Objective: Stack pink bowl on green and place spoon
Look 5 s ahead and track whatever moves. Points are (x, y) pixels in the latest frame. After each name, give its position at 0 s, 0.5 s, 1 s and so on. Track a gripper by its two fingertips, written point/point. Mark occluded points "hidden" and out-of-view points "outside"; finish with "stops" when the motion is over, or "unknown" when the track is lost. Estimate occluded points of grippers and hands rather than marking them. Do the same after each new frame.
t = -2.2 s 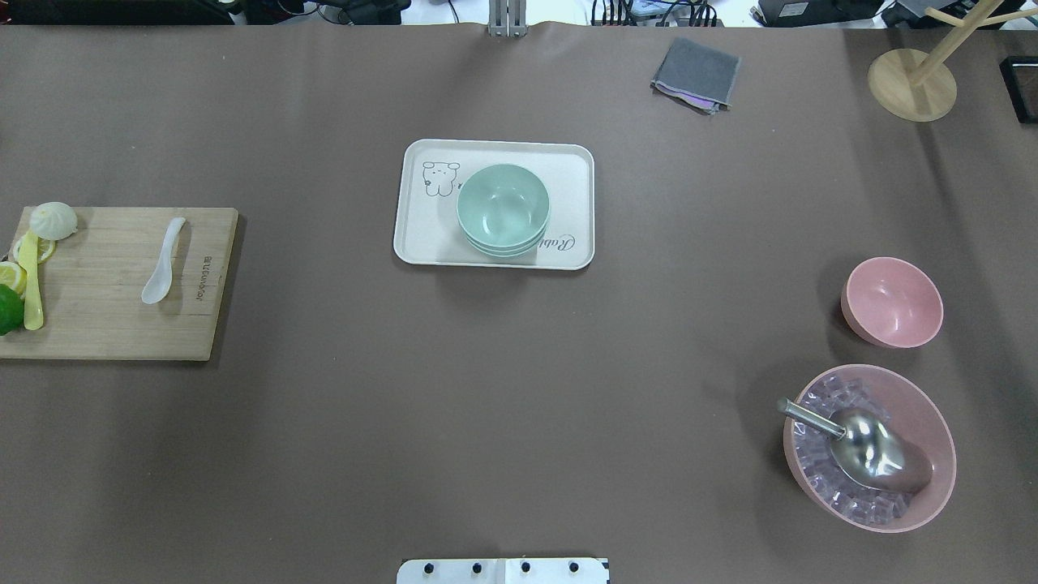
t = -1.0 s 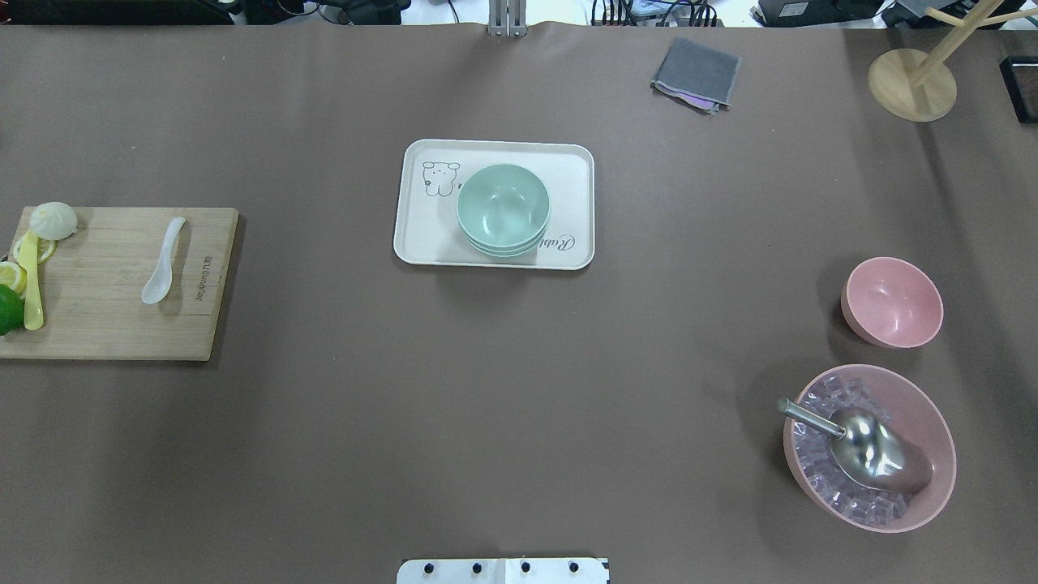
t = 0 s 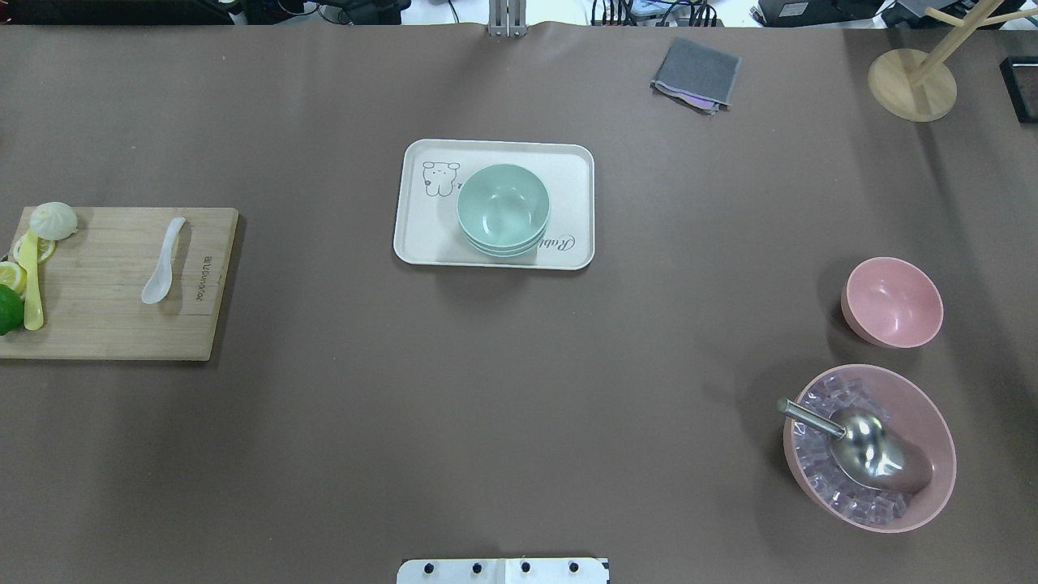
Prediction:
small pink bowl: (892, 302) (892, 302) (892, 302) (892, 302) (892, 302) (892, 302) (892, 302) (890, 300) (882, 256) (871, 216) (859, 181)
robot's left gripper: outside outside outside outside/(27, 166) outside/(57, 169) outside/(58, 169) outside/(59, 169) (4, 158)/(62, 170) (39, 178)/(94, 191) (112, 222)/(168, 232) (133, 244)/(185, 254)
robot's right gripper: outside outside outside outside (973, 238)/(1023, 243) (933, 279)/(979, 285) (915, 299)/(953, 303) (923, 303)/(927, 303) (917, 271)/(919, 271) (908, 220)/(910, 221) (896, 198)/(898, 199)

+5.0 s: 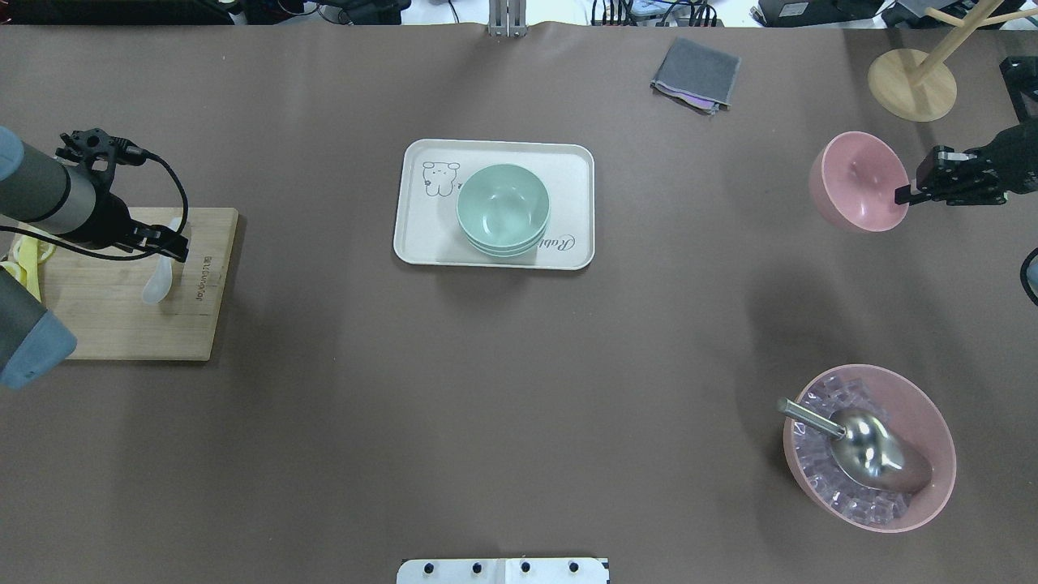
small pink bowl: (860, 182) (853, 173) (851, 170) (850, 169) (834, 155) (721, 140) (593, 156) (526, 177) (510, 186) (505, 191) (503, 203)
white ceramic spoon: (162, 264) (162, 264) (163, 264) (164, 264) (168, 248) (212, 204) (265, 173) (275, 170) stops
robot's left gripper: (133, 244)/(185, 254) (156, 251)/(182, 256) (163, 248)/(188, 253) (168, 248)/(186, 252) (177, 236)/(186, 238) (218, 188)/(228, 187) (270, 157)/(280, 154) stops
robot's right gripper: (896, 199)/(898, 200) (890, 190)/(892, 191) (888, 188)/(890, 189) (887, 187)/(889, 188) (878, 179)/(880, 180) (757, 161)/(759, 162) (634, 174)/(636, 175) (570, 197)/(572, 198) (548, 204)/(550, 205) (549, 206)/(552, 207) (540, 201)/(555, 207)

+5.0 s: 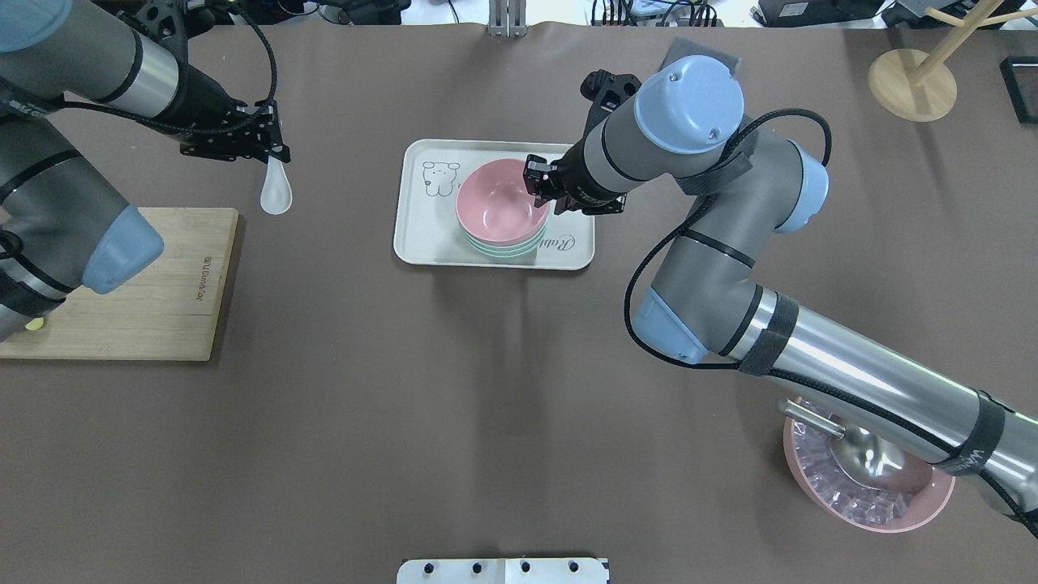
white ceramic spoon: (274, 170) (303, 166) (407, 171) (489, 164) (496, 183) (491, 196) stops
robot's left gripper: (278, 159)/(288, 156) (302, 154)/(311, 151) (417, 164)/(427, 160) (482, 149)/(492, 144) (486, 168)/(497, 163) (433, 170)/(484, 155) (284, 122)/(345, 118) (55, 77)/(117, 96) outside outside outside
robot's right gripper: (541, 202)/(553, 206) (523, 182)/(578, 202) (581, 154)/(638, 171) (647, 146)/(703, 154) (668, 142)/(723, 147) (683, 137)/(738, 141) (780, 131)/(833, 129) (920, 130)/(974, 123) (1031, 150)/outside outside outside

